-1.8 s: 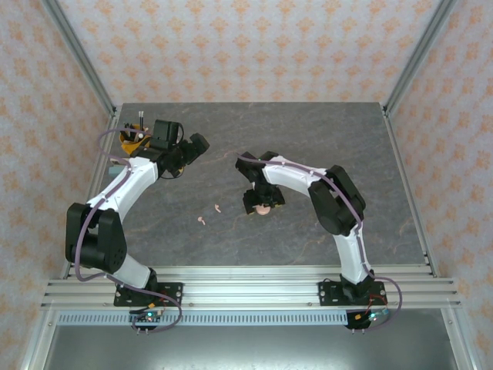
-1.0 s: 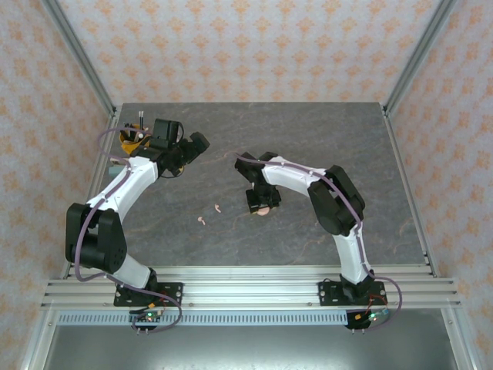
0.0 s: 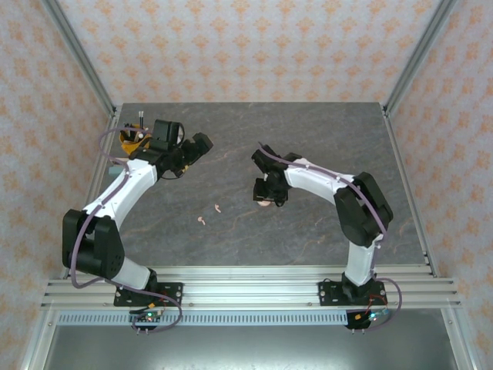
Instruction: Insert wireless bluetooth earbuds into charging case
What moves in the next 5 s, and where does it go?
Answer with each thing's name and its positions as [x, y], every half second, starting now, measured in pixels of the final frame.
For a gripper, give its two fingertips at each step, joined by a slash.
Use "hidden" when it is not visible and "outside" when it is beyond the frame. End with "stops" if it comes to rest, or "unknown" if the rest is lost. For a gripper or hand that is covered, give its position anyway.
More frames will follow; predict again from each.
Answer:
round pink charging case: [264, 200] [255, 189] hidden hidden hidden hidden hidden [213, 163] [215, 164] [225, 170] [252, 190]
left gripper: [186, 170]/[210, 149] [205, 175]/[222, 148] [223, 184]/[235, 153] [237, 189]/[247, 155] [243, 184]/[251, 154] [245, 182]/[252, 158] [228, 173]/[238, 144] [200, 164]/[216, 139] [205, 158]/[223, 137] [221, 165]/[239, 145] [243, 181]/[260, 161]
right gripper: [257, 199]/[272, 202] [247, 187]/[257, 193] [240, 176]/[247, 183] [236, 172]/[243, 178] [237, 172]/[243, 178] [239, 170]/[244, 177] [243, 170]/[250, 176] [240, 164]/[248, 171] [247, 163]/[256, 169] [254, 165]/[263, 173] [259, 171]/[273, 180]

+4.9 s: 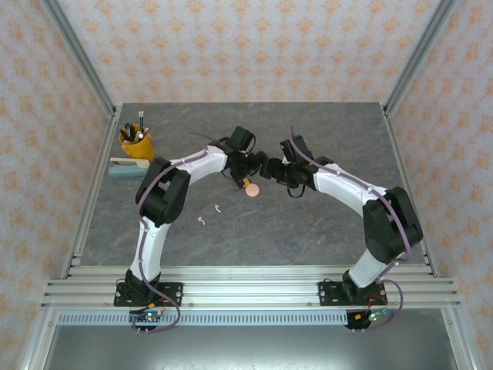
round pink charging case: [252, 190] [254, 193] [257, 196] [257, 196] [257, 197] [260, 197] [260, 197] [260, 197] [260, 197] hidden hidden
left gripper: [248, 183]/[265, 163] [222, 171]/[240, 149] [202, 163]/[221, 139] [203, 166]/[223, 143] [203, 166]/[222, 143] [202, 166]/[222, 143] [202, 167]/[221, 143] [202, 167]/[221, 143] [203, 166]/[222, 143] [213, 174]/[231, 148] [224, 181]/[240, 153]
right gripper: [260, 169]/[272, 178] [256, 177]/[275, 186] [250, 185]/[276, 194] [245, 189]/[269, 199] [247, 194]/[268, 200] [250, 194]/[271, 195] [248, 191]/[269, 201] [250, 193]/[269, 202] [251, 196]/[270, 203] [252, 192]/[268, 199] [253, 189]/[266, 195]

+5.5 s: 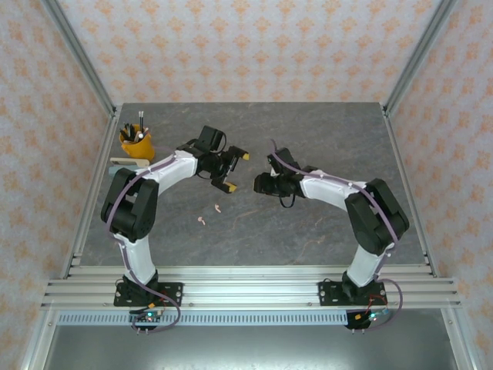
left gripper: [235, 188]/[249, 157] [247, 191]/[259, 161] [255, 187]/[263, 158] [257, 185]/[264, 157] [260, 184]/[267, 156] [260, 183]/[266, 159] [258, 183]/[264, 163] [253, 184]/[262, 168] [251, 181]/[261, 170] [252, 193]/[262, 183] [246, 208]/[254, 194]
right gripper: [254, 186]/[263, 191] [252, 176]/[259, 182] [251, 173]/[257, 179] [251, 172]/[257, 178] [251, 172]/[257, 178] [251, 170]/[257, 176] [254, 170]/[261, 177] [266, 172]/[272, 180] [281, 177]/[287, 186] [291, 179]/[296, 188] [298, 180]/[302, 189]

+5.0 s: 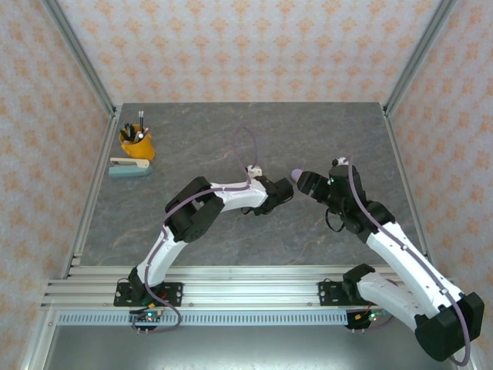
round pink charging case: hidden hidden hidden [236, 203] [237, 202] [238, 200] [239, 197] [240, 197] stops
left gripper: [246, 208]/[254, 194] [239, 210]/[251, 193] [231, 195]/[248, 179] [210, 168]/[233, 155] [189, 164]/[213, 148] [185, 163]/[210, 145] [181, 162]/[206, 142] stops
right gripper: [298, 180]/[302, 189] [301, 174]/[305, 184] [295, 171]/[299, 181] [268, 178]/[278, 182] [244, 188]/[262, 186] [239, 195]/[259, 189] [234, 202]/[257, 192] [226, 185]/[253, 178] [228, 193]/[254, 184] [231, 201]/[254, 191] [234, 200]/[253, 192]

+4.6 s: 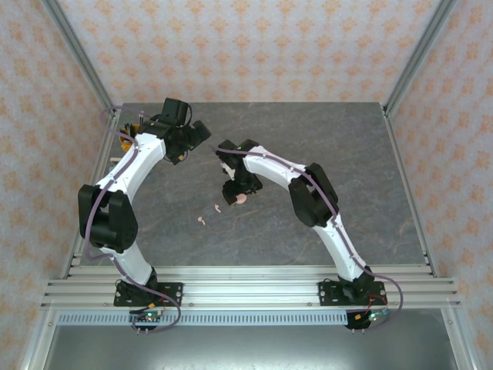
round pink charging case: [240, 197] [244, 195] [251, 196] [255, 196] [255, 196] [256, 196] [262, 185] [264, 176] [261, 170] stops
left gripper: [182, 159]/[208, 138] [183, 161]/[208, 140] [183, 161]/[208, 140] [182, 161]/[207, 140] [182, 162]/[207, 142] [182, 166]/[207, 145] [200, 185]/[224, 167] [217, 194]/[238, 179] [235, 191]/[251, 177] [243, 186]/[255, 173] [250, 180]/[258, 168]
right gripper: [232, 203]/[253, 192] [235, 199]/[253, 192] [242, 197]/[260, 194] [246, 196]/[264, 196] [246, 195]/[264, 196] [247, 194]/[264, 197] [254, 182]/[269, 189] [257, 171]/[271, 182] [255, 163]/[269, 177] stops

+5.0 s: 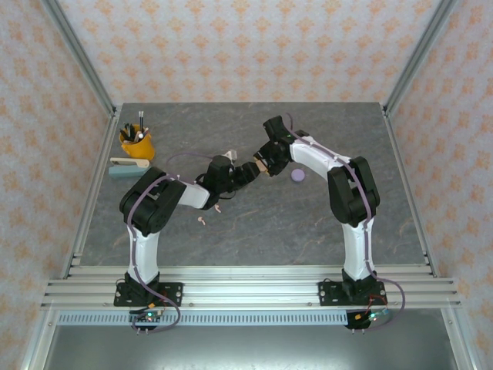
right gripper: [256, 160]/[268, 174] [255, 160]/[267, 175] [255, 160]/[267, 175] [256, 160]/[267, 177] [254, 161]/[263, 179] stops

